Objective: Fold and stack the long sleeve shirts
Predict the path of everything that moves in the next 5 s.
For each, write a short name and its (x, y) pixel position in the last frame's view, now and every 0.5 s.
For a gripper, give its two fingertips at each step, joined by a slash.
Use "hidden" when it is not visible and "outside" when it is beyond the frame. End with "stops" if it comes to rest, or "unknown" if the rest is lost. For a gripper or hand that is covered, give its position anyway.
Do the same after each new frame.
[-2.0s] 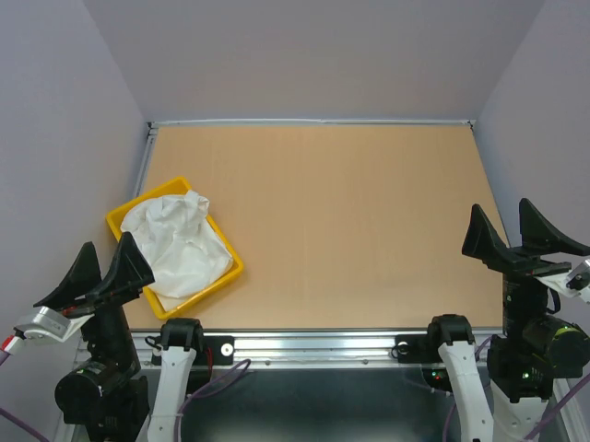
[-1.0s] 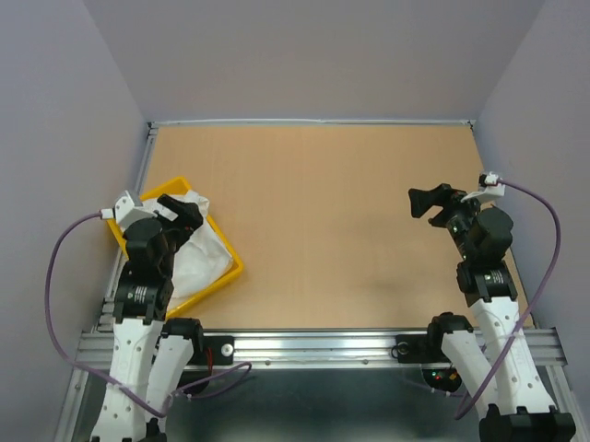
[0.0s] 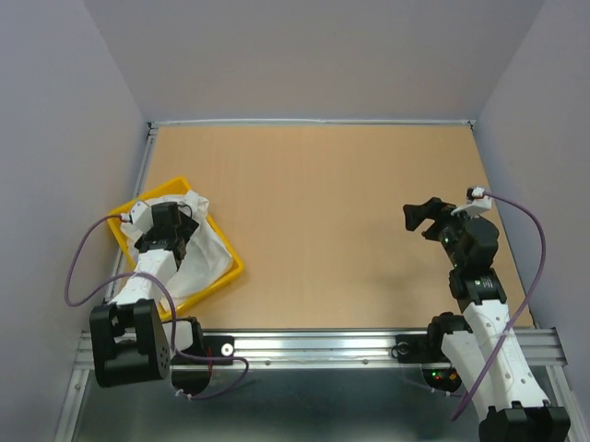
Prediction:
white long sleeve shirt: (178, 246) (180, 242) (212, 177) (323, 161) (305, 215) (285, 235) (285, 235) (286, 234) (289, 230) (349, 199) (396, 187)
robot's left gripper: (168, 249)/(186, 226) (174, 233)/(174, 233) (201, 93)/(201, 93) (327, 34)/(327, 34) (280, 131)/(306, 129) (235, 189)/(264, 186) (216, 219)/(246, 217) (215, 221)/(243, 218) stops
robot's right gripper: (404, 205)/(430, 210) (403, 204)/(429, 208) (401, 204)/(427, 207) (402, 205)/(429, 206) (406, 203)/(433, 207) (394, 205)/(420, 210) (344, 234)/(369, 234) (294, 241)/(319, 234) (323, 228)/(323, 228) (425, 144)/(425, 144) (415, 132)/(415, 132)

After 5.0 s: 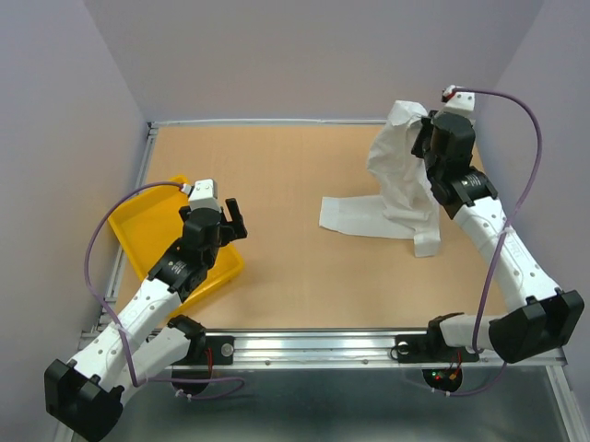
white long sleeve shirt: (396, 187) (358, 204) (352, 204) (352, 204) (352, 204) (352, 204) (354, 204) (349, 159) (323, 129) (286, 152) (318, 161)
robot's left gripper: (211, 220)/(240, 216) (213, 220)/(242, 216) (232, 223)/(259, 220) (223, 218)/(251, 214) (234, 220)/(260, 212) (265, 215)/(288, 204) (278, 219)/(278, 219) (316, 74)/(316, 74) (297, 24)/(297, 24) (275, 20)/(275, 20) (333, 32)/(333, 32)
robot's right gripper: (421, 131)/(421, 131) (313, 217)/(331, 210) (316, 240)/(333, 228) (313, 266)/(324, 253) (319, 267)/(321, 264) (319, 267)/(319, 267) (319, 267)/(319, 267) (370, 145)/(370, 145) (403, 98)/(403, 98) (364, 109)/(364, 109) (415, 97)/(415, 97)

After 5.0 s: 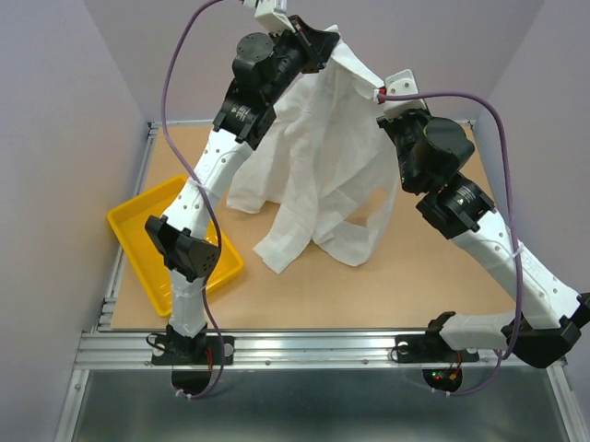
white long sleeve shirt: (318, 161) (373, 147) (345, 195) (337, 202) (329, 210) (324, 214) (321, 225) (322, 235) (324, 238) (324, 238) (329, 234)
robot's left gripper: (333, 32)/(333, 32) (337, 55)/(337, 55) (259, 163)/(260, 163) (228, 148)/(257, 143) (242, 209)/(270, 210) (232, 203)/(261, 203) (230, 204)/(259, 203) (233, 205)/(262, 206) (244, 218)/(271, 219) stops
robot's right gripper: (415, 97)/(415, 97) (435, 94)/(435, 94) (318, 217)/(318, 217) (324, 218)/(347, 209) (384, 223)/(407, 230) (386, 245)/(401, 250) (369, 279)/(369, 279) (357, 267)/(383, 272) (387, 242)/(403, 255) (380, 246)/(380, 246) (377, 190)/(392, 195)

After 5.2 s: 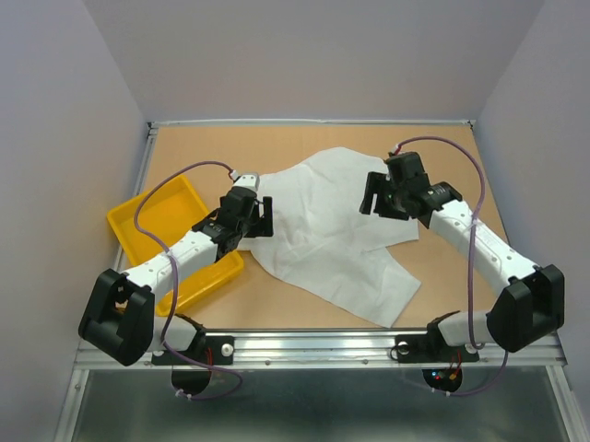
robot's left gripper: (243, 223)/(270, 224) (248, 225)/(274, 226) (262, 235)/(287, 231) stops
robot's right gripper: (364, 208)/(387, 212) (419, 230)/(431, 242) (410, 232)/(419, 243) (411, 231)/(411, 231) (398, 182)/(398, 182) (378, 209)/(398, 210) (409, 225)/(418, 234) (395, 216)/(405, 229) (389, 211)/(398, 221) (397, 217)/(397, 218) (433, 212)/(433, 212)

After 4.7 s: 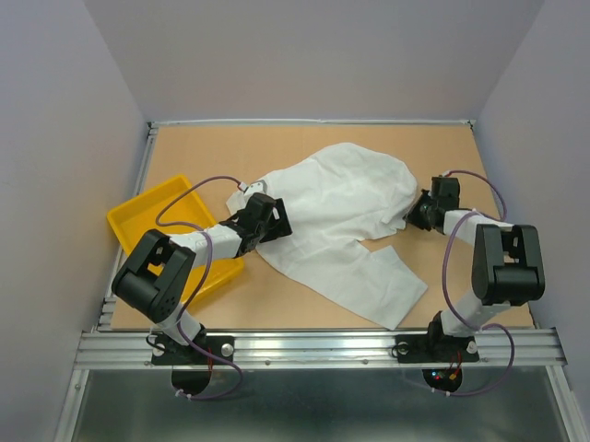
white long sleeve shirt: (333, 227) (342, 227) (345, 234) (347, 240) (345, 239) (342, 239) (348, 216) (360, 250) (360, 249) stops
robot's left gripper: (265, 234)/(289, 228) (265, 234)/(289, 228) (260, 248)/(285, 242) (256, 208)/(282, 201) (264, 183)/(290, 181) (284, 191)/(289, 192) (287, 175)/(291, 175) (266, 234)/(293, 236) (258, 207)/(284, 204) (245, 203)/(271, 196) (241, 204)/(267, 197)
robot's right gripper: (406, 218)/(406, 218) (460, 215)/(460, 215) (471, 220)/(482, 231) (431, 171)/(451, 181) (378, 176)/(398, 178) (375, 178)/(375, 178) (400, 156)/(400, 156) (383, 233)/(402, 238) (357, 200)/(376, 200) (322, 214)/(338, 210) (346, 171)/(346, 171)

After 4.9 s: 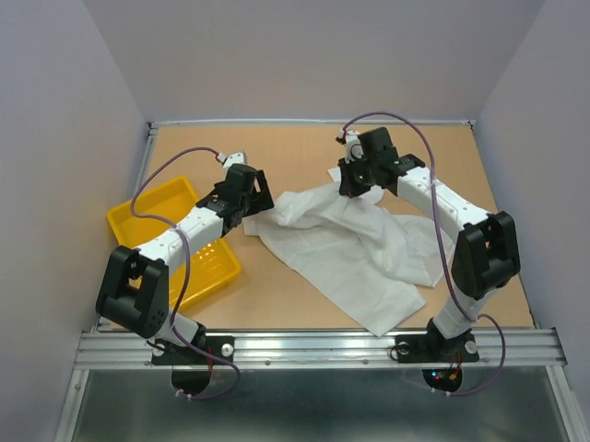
white long sleeve shirt: (356, 249) (355, 238) (355, 230) (354, 231) (348, 236) (341, 240) (341, 240) (340, 241) (338, 240) (339, 235) (341, 239)
robot's left gripper: (242, 206)/(268, 199) (241, 202)/(266, 195) (272, 197)/(289, 193) (278, 217)/(291, 214) (262, 263)/(280, 259) (258, 230)/(283, 225) (269, 218)/(294, 214) (268, 228)/(291, 223) (267, 229)/(290, 224) (266, 231)/(289, 226) (262, 235)/(286, 231)
robot's right gripper: (340, 190)/(340, 190) (354, 142)/(354, 142) (353, 147)/(353, 147) (359, 140)/(359, 140) (340, 138)/(363, 127) (379, 162)/(405, 160) (392, 210)/(413, 218) (386, 205)/(405, 214) (379, 198)/(387, 201) (416, 172)/(416, 172) (443, 122)/(457, 129)

